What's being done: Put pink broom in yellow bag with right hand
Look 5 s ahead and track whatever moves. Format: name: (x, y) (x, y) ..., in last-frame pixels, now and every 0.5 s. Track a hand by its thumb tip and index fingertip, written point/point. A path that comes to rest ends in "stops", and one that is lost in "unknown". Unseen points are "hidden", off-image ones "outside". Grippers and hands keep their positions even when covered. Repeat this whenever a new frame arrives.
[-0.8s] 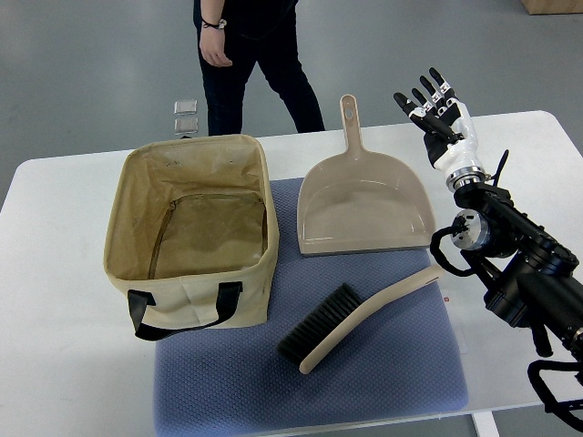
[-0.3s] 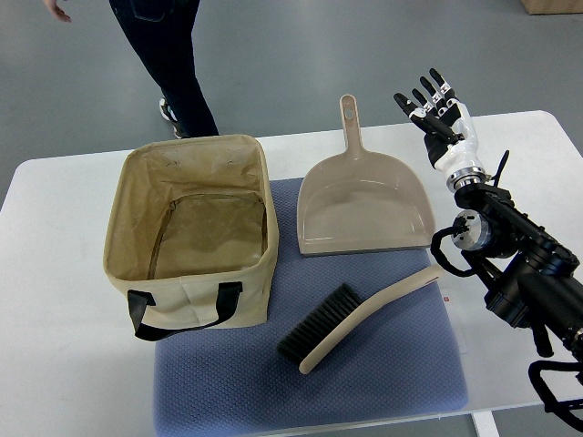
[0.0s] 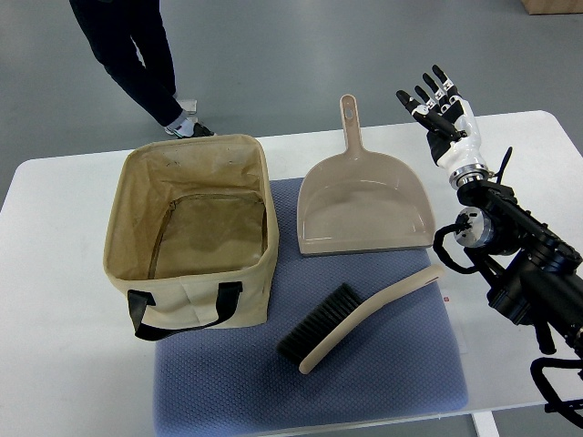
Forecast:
pink hand broom with black bristles: (353, 319) (353, 319) (353, 319) (353, 319) (353, 319) (353, 319) (353, 319) (353, 319) (351, 317) (349, 310) (356, 241)
white and black robot hand: (399, 92)/(435, 66) (404, 48)/(444, 13) (352, 81)/(360, 7) (368, 214)/(317, 161) (397, 289)/(335, 243) (408, 309)/(350, 264) (409, 309)/(365, 281) (402, 301)/(371, 287) (400, 292)/(375, 280) (398, 278)/(380, 268) (409, 214)/(391, 202)

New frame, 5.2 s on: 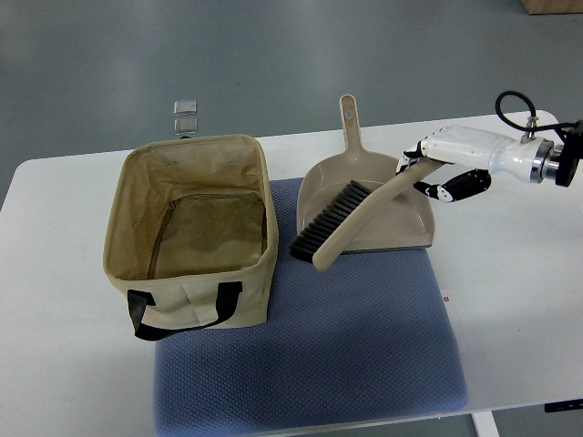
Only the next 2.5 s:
pink hand broom with black bristles: (360, 209) (275, 113) (190, 198) (210, 210) (215, 207) (215, 207)
white and black robot hand: (415, 186)/(397, 173) (338, 82)/(318, 68) (244, 158)/(222, 147) (260, 172)/(204, 125) (268, 105)/(248, 20) (389, 93)/(426, 50)

